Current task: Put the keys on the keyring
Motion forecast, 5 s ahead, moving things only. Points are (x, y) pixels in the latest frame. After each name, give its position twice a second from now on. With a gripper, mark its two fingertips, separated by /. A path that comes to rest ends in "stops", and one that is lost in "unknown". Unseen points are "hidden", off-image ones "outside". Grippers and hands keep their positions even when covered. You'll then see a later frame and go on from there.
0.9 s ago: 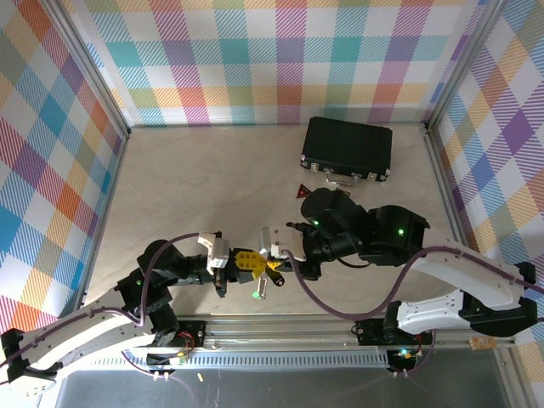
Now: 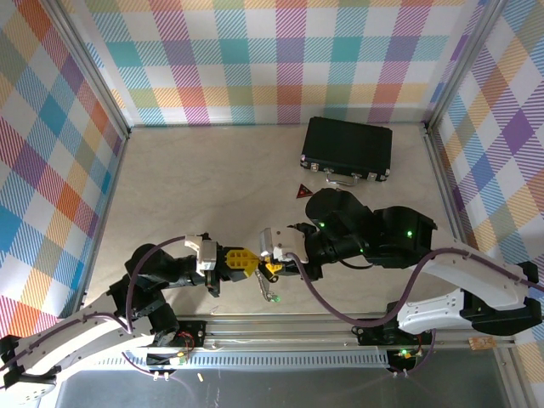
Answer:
key with green tag: (275, 298) (274, 292) (269, 293) (266, 294) (262, 296) (255, 300) (263, 300) (255, 298) (249, 296) (253, 294) (257, 292)
robot's right gripper: (268, 266)/(268, 260) (266, 266)/(266, 262) (275, 267)/(275, 251) (268, 261)/(268, 259) (267, 267)/(267, 260) (268, 271)/(267, 262) (262, 268)/(262, 265) (265, 273)/(265, 264) (276, 286)/(274, 265) (263, 291)/(261, 266) (259, 277)/(259, 269)

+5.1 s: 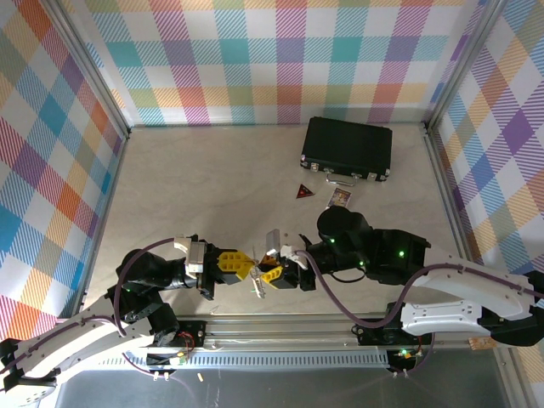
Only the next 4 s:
large metal keyring: (256, 275) (259, 265) (264, 254) (270, 242) (276, 230) (278, 228) stops
key with green tag: (258, 292) (256, 285) (257, 275) (259, 263) (261, 250) stops
key with black tag: (264, 269) (268, 259) (273, 247) (282, 232) (292, 217) (297, 212) (303, 207) stops
robot's left gripper: (254, 262)/(254, 263) (258, 260)/(258, 260) (251, 235)/(260, 255) (226, 228)/(251, 251) (214, 227)/(242, 245) (182, 221)/(217, 226) (161, 218)/(195, 214) (169, 210)/(199, 208) (164, 203)/(194, 198)
robot's right gripper: (262, 276)/(262, 267) (269, 262)/(269, 253) (264, 243)/(265, 235) (263, 215)/(263, 215) (271, 227)/(277, 218) (327, 227)/(357, 213) (355, 221)/(387, 218) (354, 211)/(384, 209) (352, 201)/(382, 198)

